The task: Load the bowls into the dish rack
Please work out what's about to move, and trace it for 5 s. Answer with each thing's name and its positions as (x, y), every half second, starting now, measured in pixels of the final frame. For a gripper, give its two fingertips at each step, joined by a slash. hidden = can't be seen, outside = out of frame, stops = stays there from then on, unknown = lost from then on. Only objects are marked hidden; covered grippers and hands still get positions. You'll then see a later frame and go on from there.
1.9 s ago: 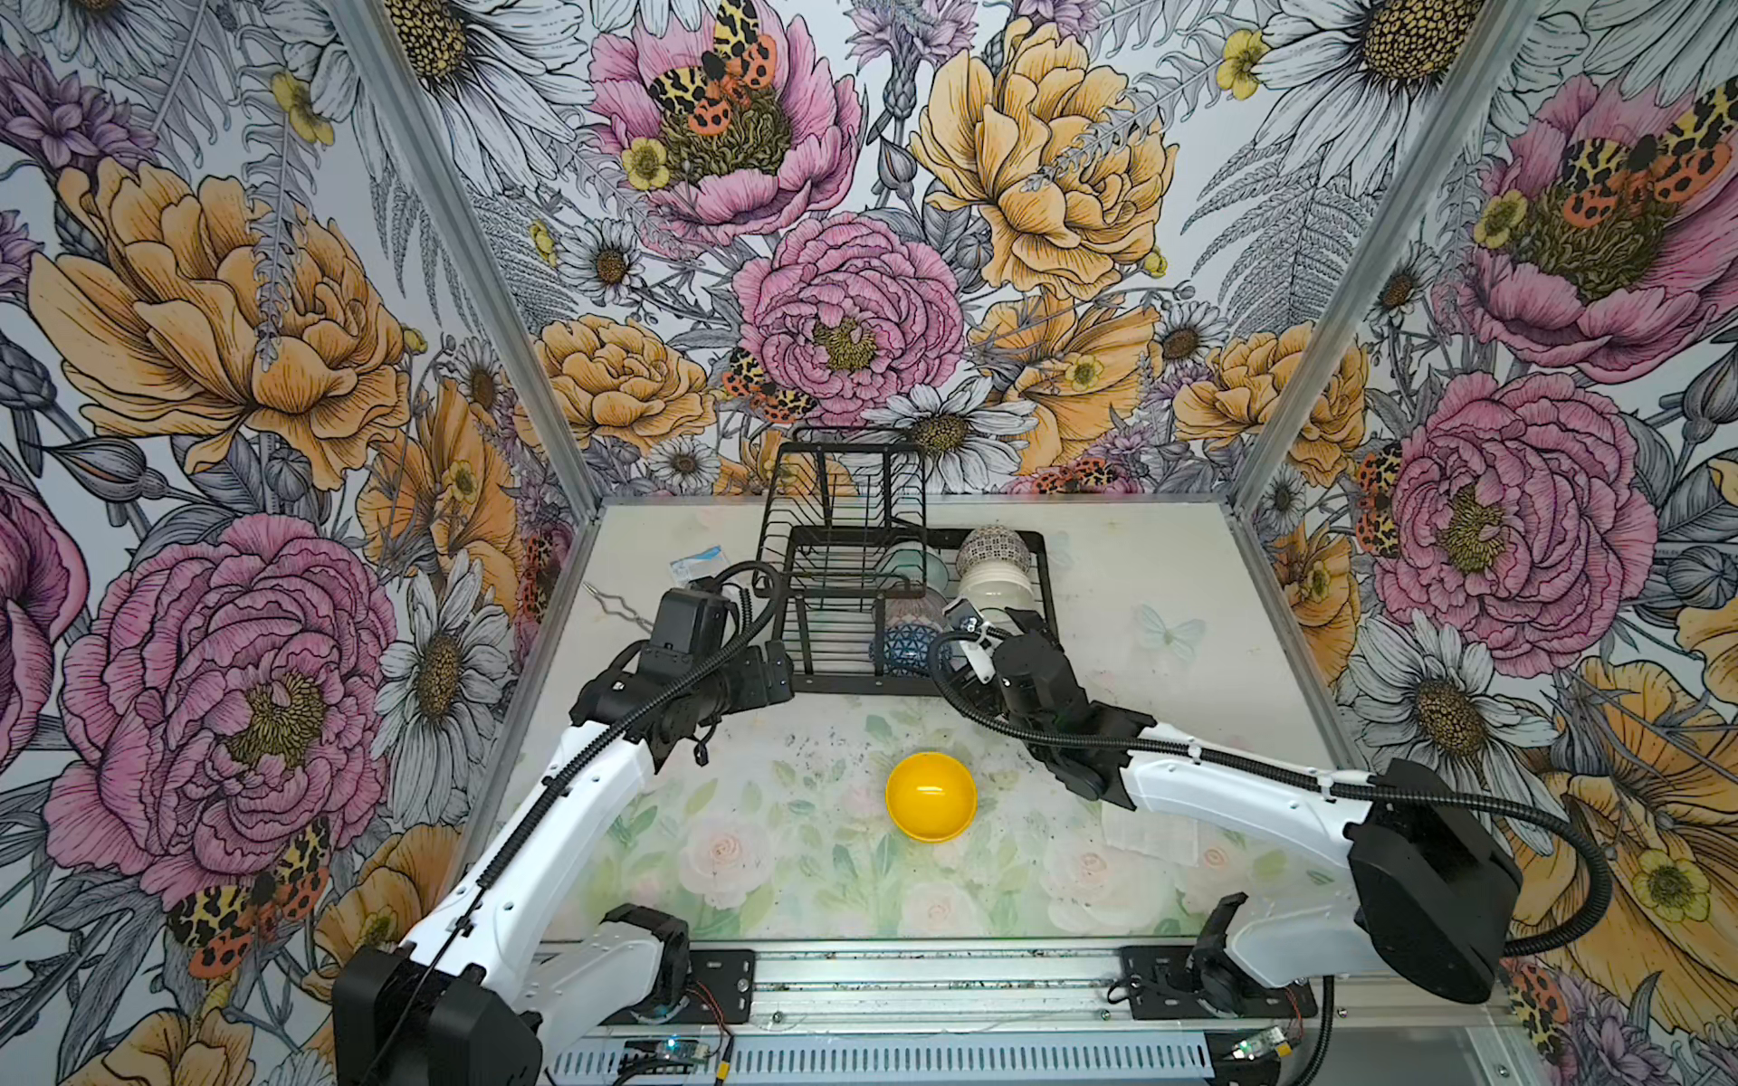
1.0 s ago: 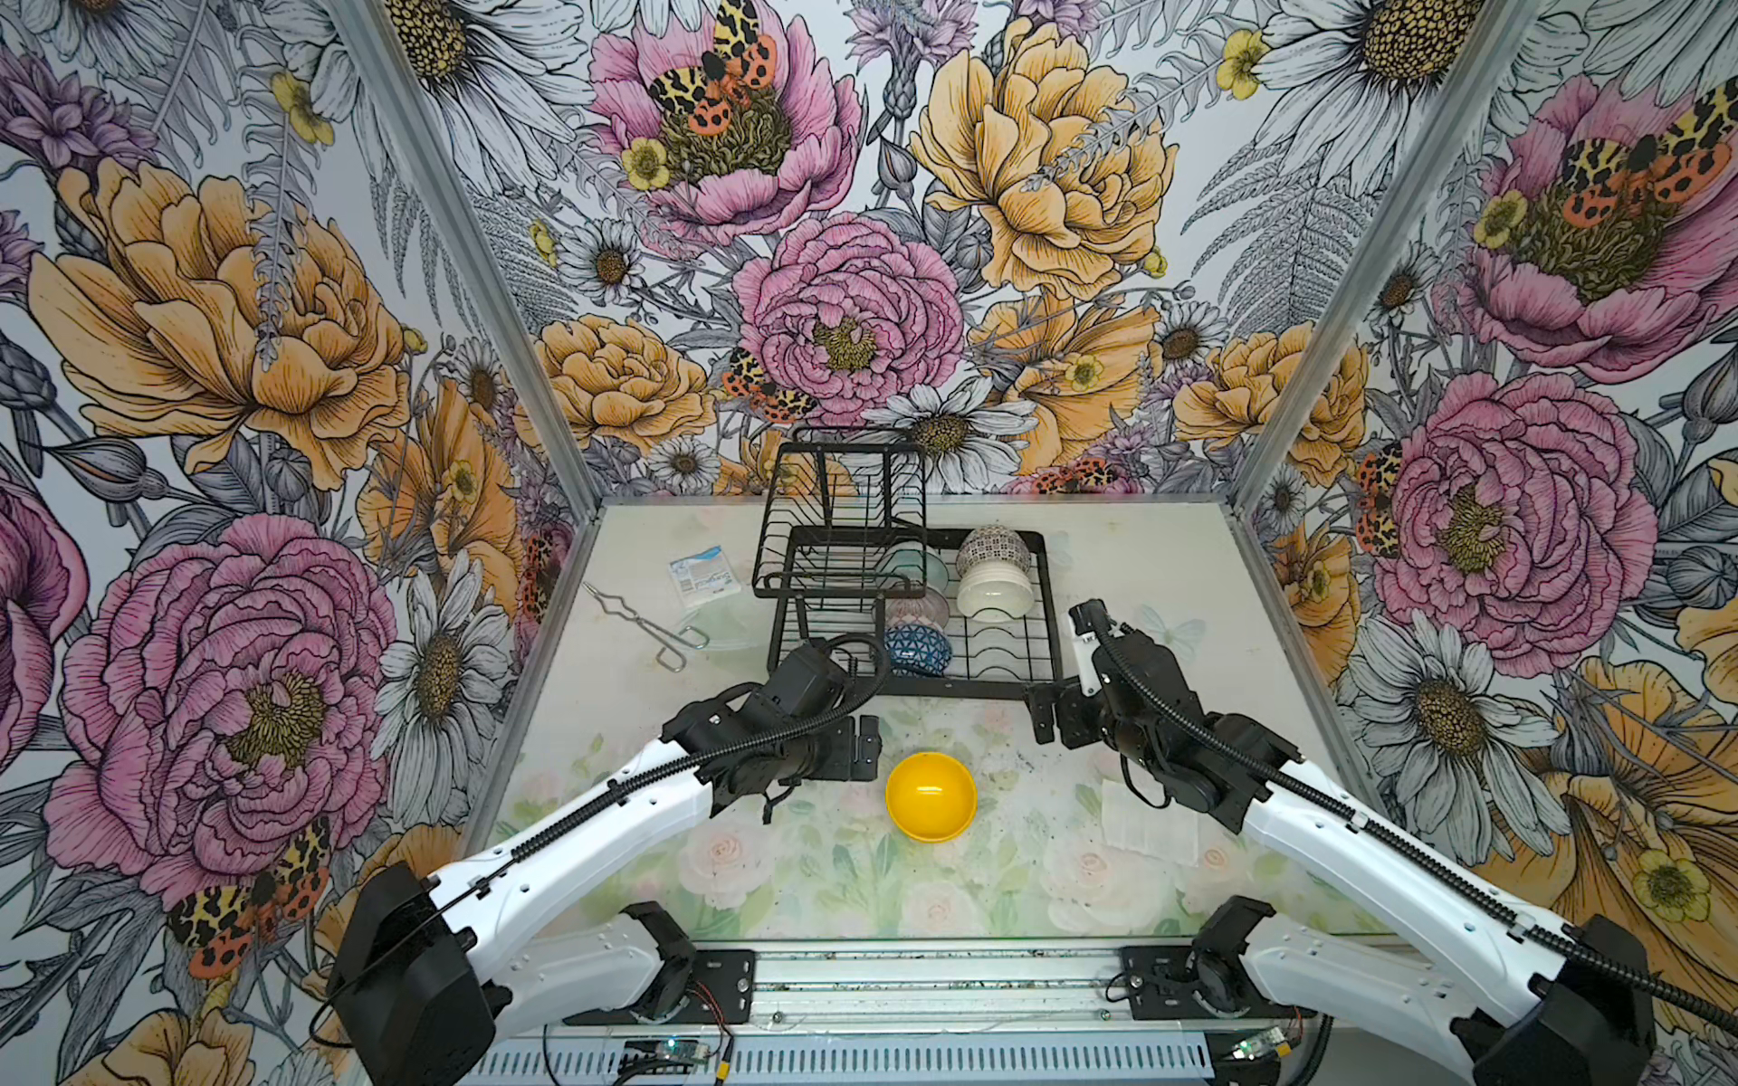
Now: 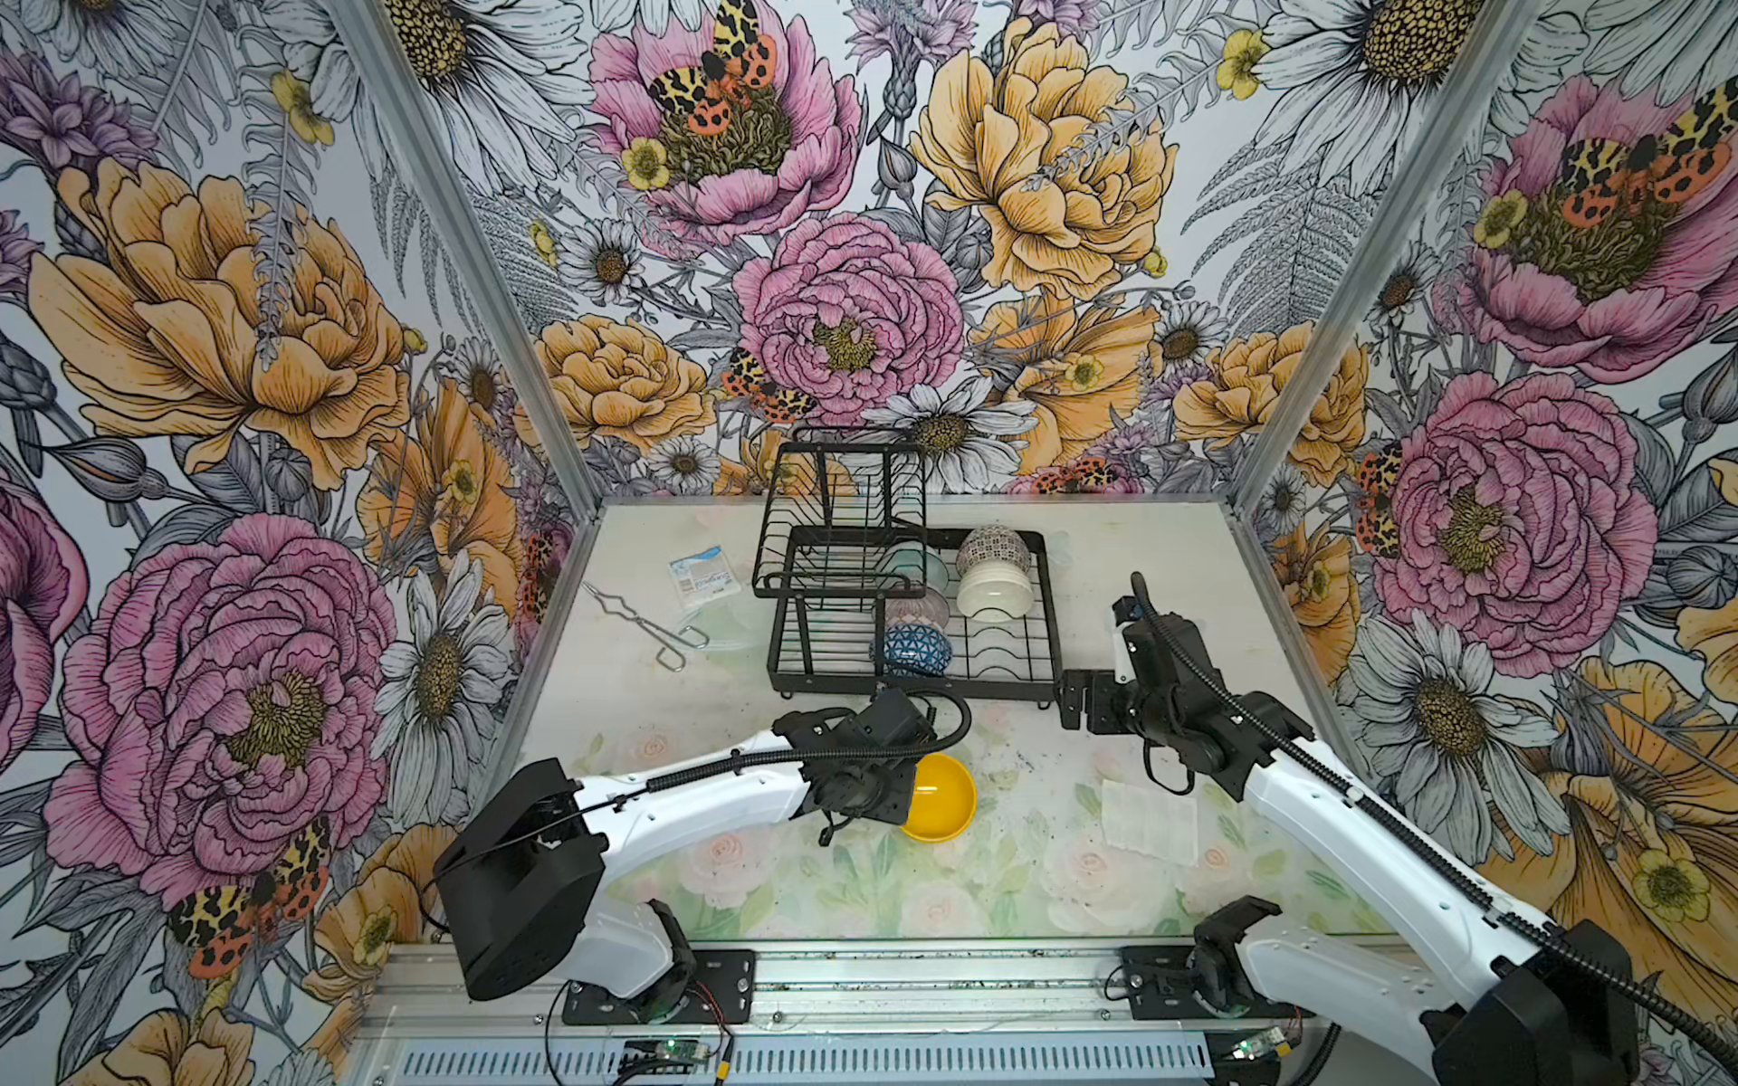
yellow bowl: (929, 795) (932, 795) (938, 795) (943, 784) (955, 752) (967, 719) (980, 700) (1006, 685) (1028, 699) stops
robot's left gripper: (872, 792)/(907, 799) (889, 788)/(903, 791) (896, 788)/(904, 789) (900, 789)/(903, 789) (890, 770)/(893, 771) (924, 693)/(927, 693) (940, 687)/(943, 688) (968, 667)/(971, 668) (987, 678)/(990, 679) (993, 666)/(994, 666) (963, 672)/(974, 675)
robot's right gripper: (1056, 689)/(1127, 688) (1058, 692)/(1128, 692) (1056, 693)/(1126, 693) (1055, 694)/(1125, 694) (1051, 696)/(1119, 696) (1034, 703)/(1099, 697) (1020, 695)/(1074, 687) (1020, 699)/(1060, 694) (1050, 698)/(1054, 698) stops

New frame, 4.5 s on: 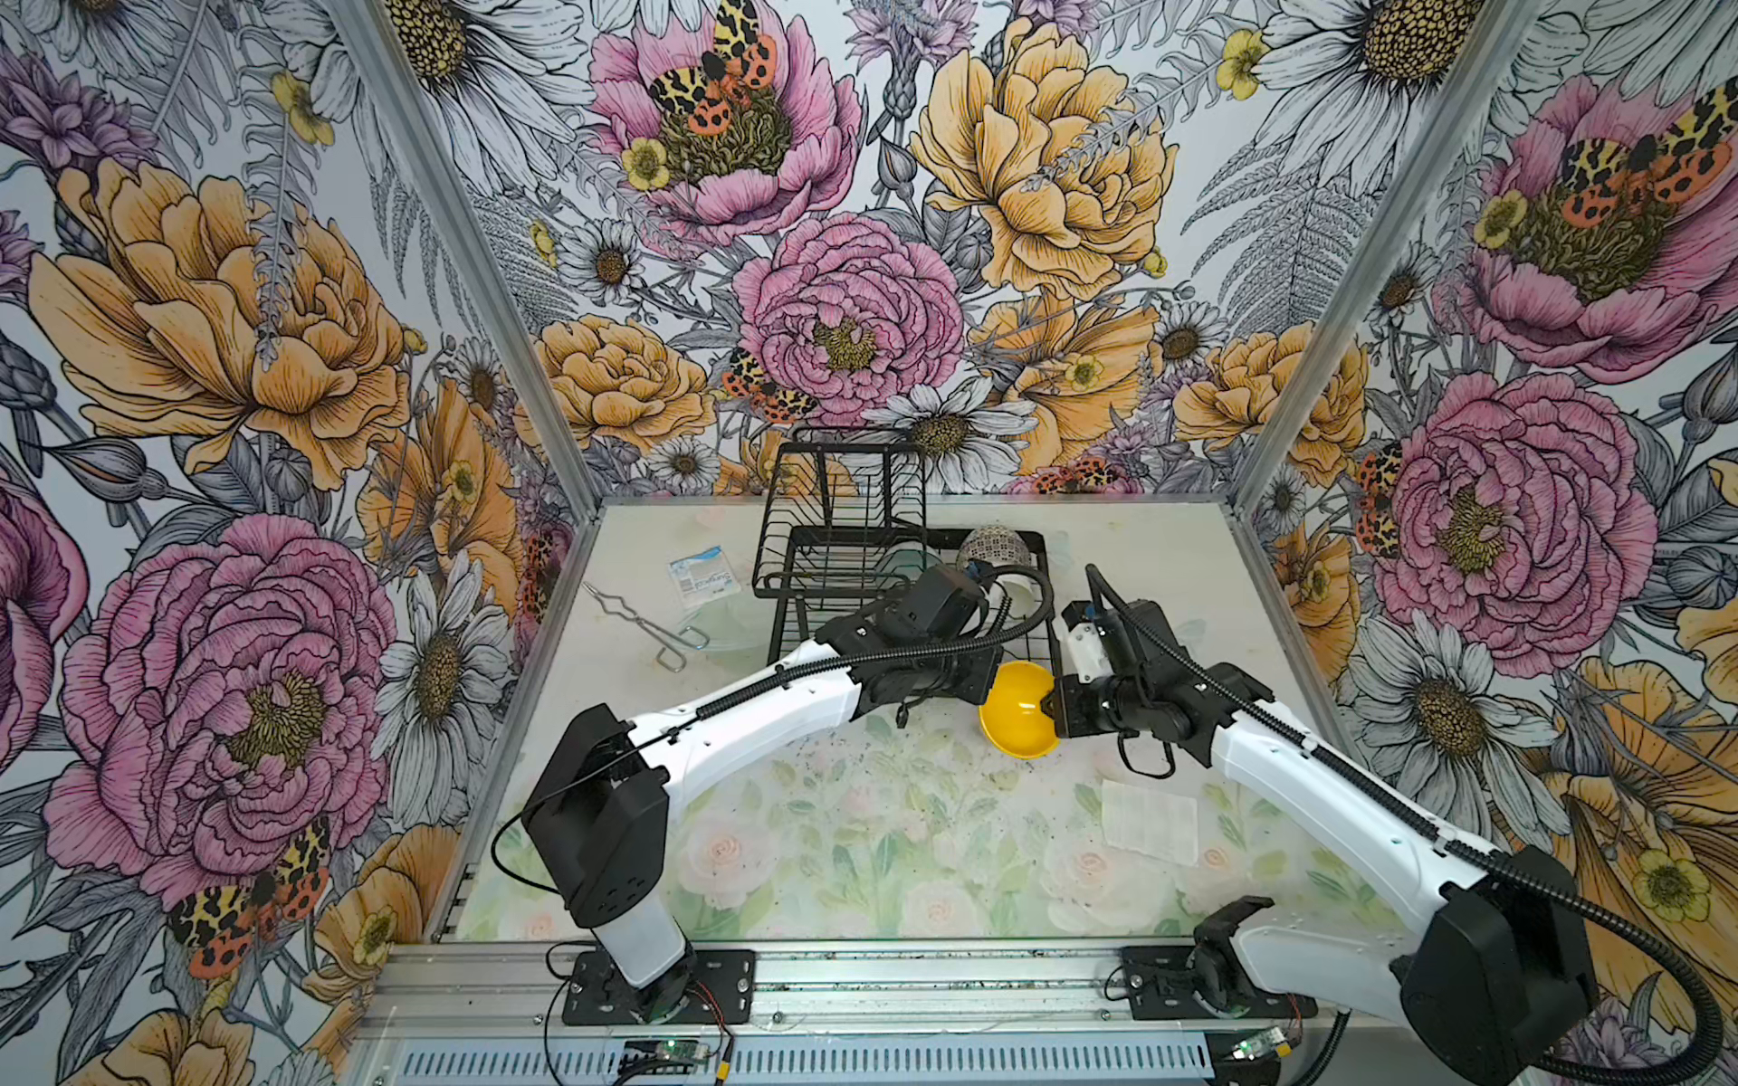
yellow bowl: (1021, 706) (1021, 706) (1034, 691) (1046, 654) (1044, 637) (1025, 634) (1005, 638) (1000, 634) stops
robot's left gripper: (992, 665)/(993, 666) (958, 673)/(971, 677) (846, 689)/(916, 701) (789, 702)/(861, 703) (773, 707)/(844, 704) stops
robot's right gripper: (1044, 705)/(1048, 705) (1046, 700)/(1050, 700) (1067, 682)/(1072, 681) (1079, 640)/(1084, 640) (1081, 616)/(1086, 615) (1064, 611)/(1068, 609) (1047, 604)/(1051, 602) (1028, 612)/(1032, 610) stops

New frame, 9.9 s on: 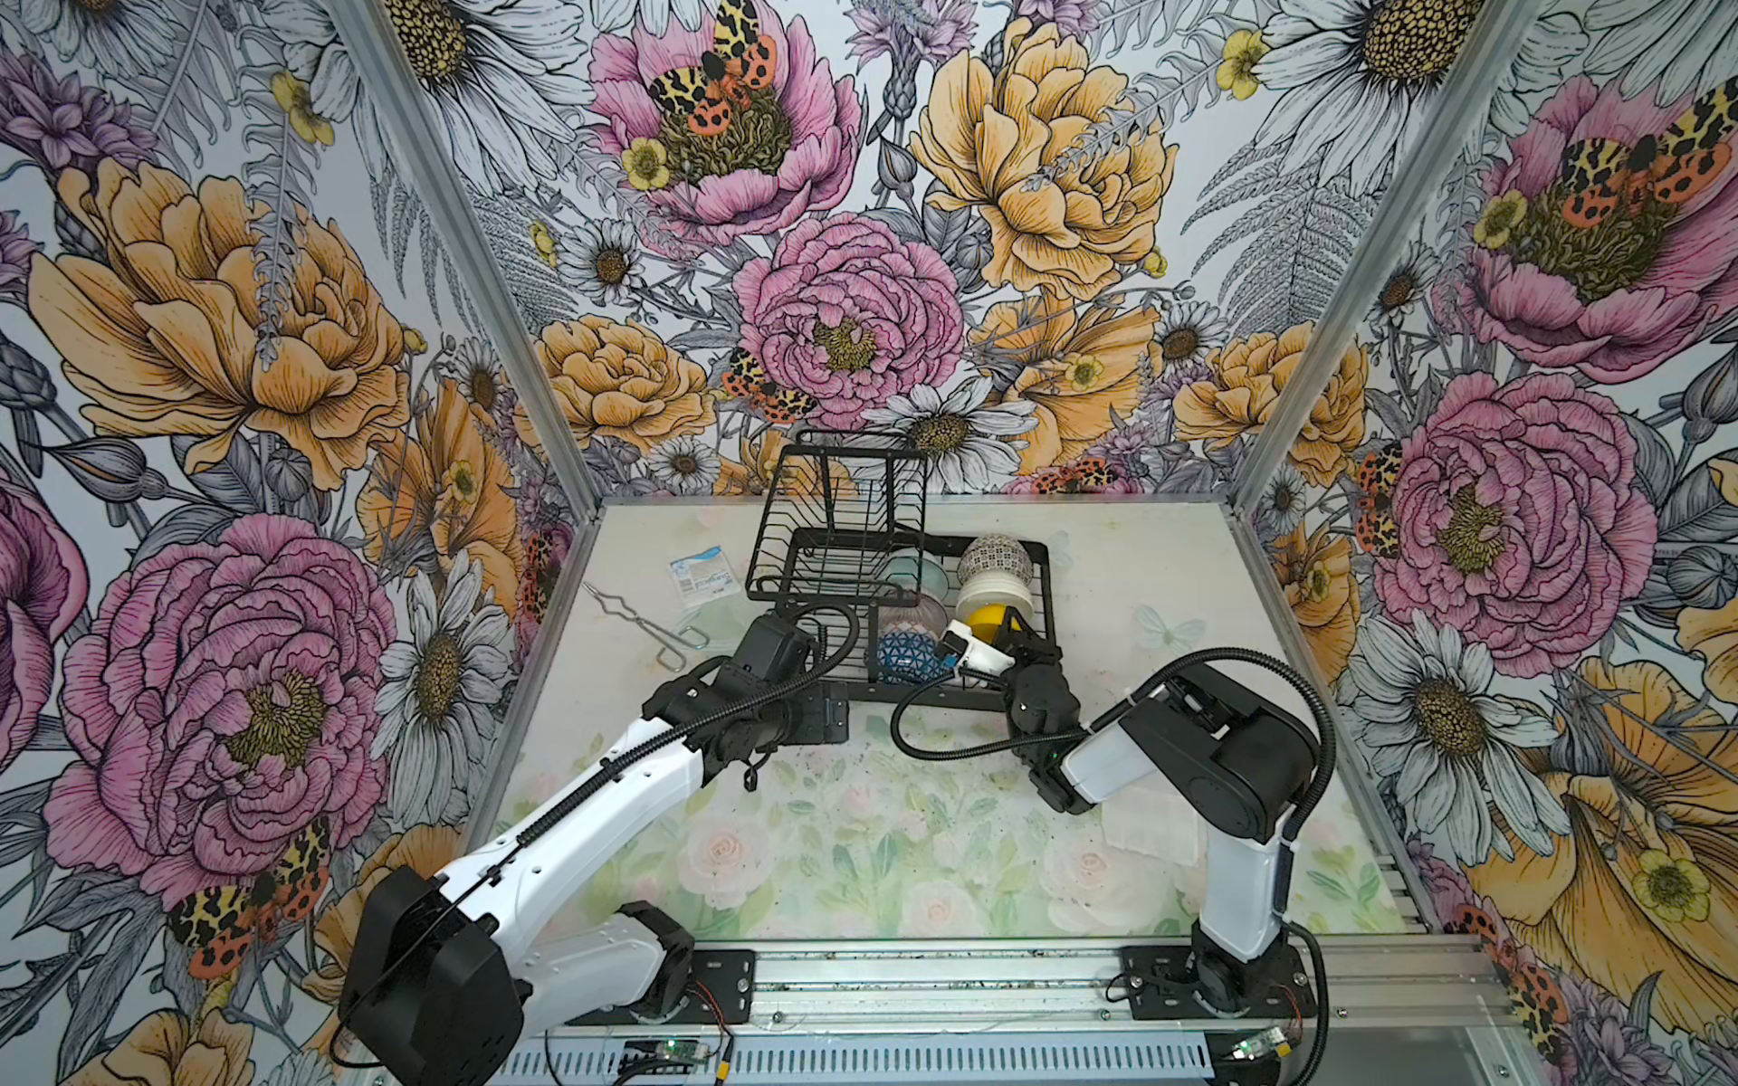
yellow bowl: (994, 633) (994, 625) (994, 636) (994, 639) (994, 643) (994, 652) (991, 659) stops
robot's right gripper: (1012, 612)/(1015, 609) (1007, 605)/(1009, 603) (1010, 615)/(1013, 612) (1008, 617)/(1011, 614) (1005, 623)/(1013, 614) (1000, 632)/(1021, 608) (998, 643)/(1031, 604) (996, 648)/(1032, 603) (996, 655)/(1031, 606) (997, 662)/(1032, 609) (1005, 682)/(1041, 622)

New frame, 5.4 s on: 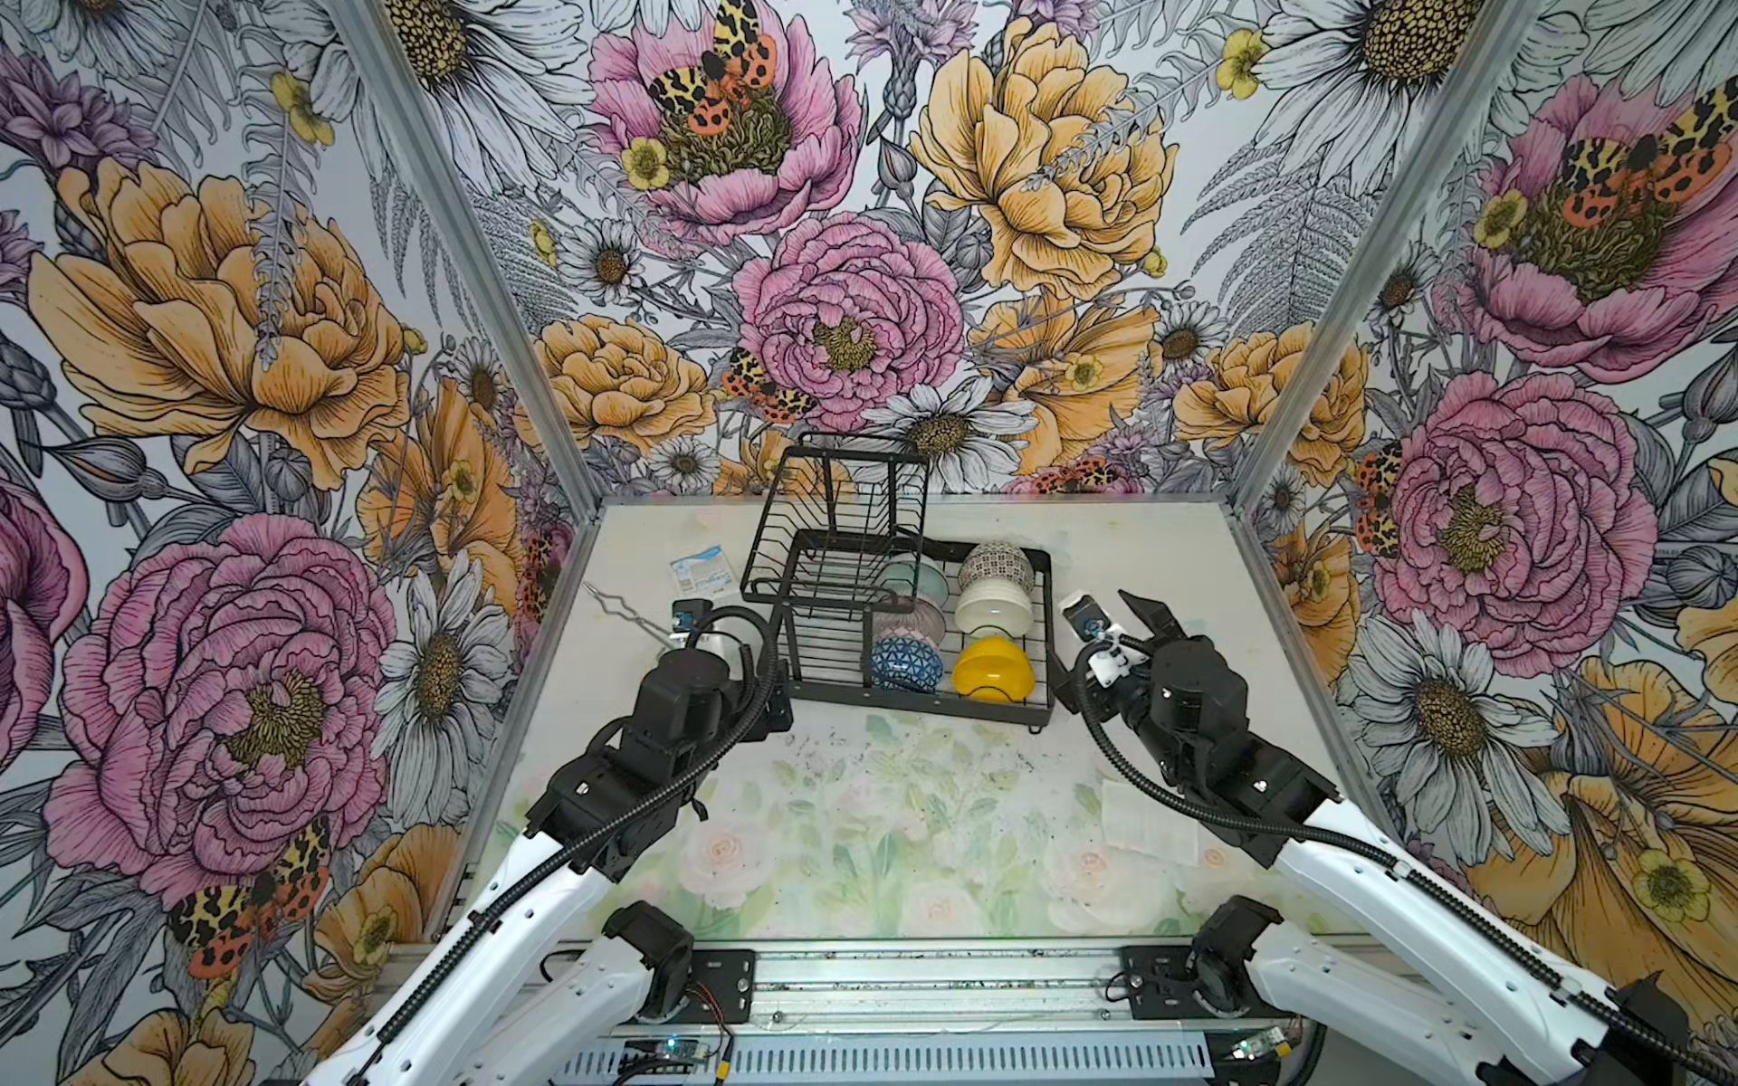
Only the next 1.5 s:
robot's left gripper: (708, 673)/(786, 667) (599, 719)/(673, 685) (595, 676)/(662, 646) (640, 640)/(709, 625)
robot's right gripper: (1050, 644)/(1120, 596) (1181, 642)/(1263, 661) (1150, 635)/(1222, 648) (1144, 624)/(1216, 635)

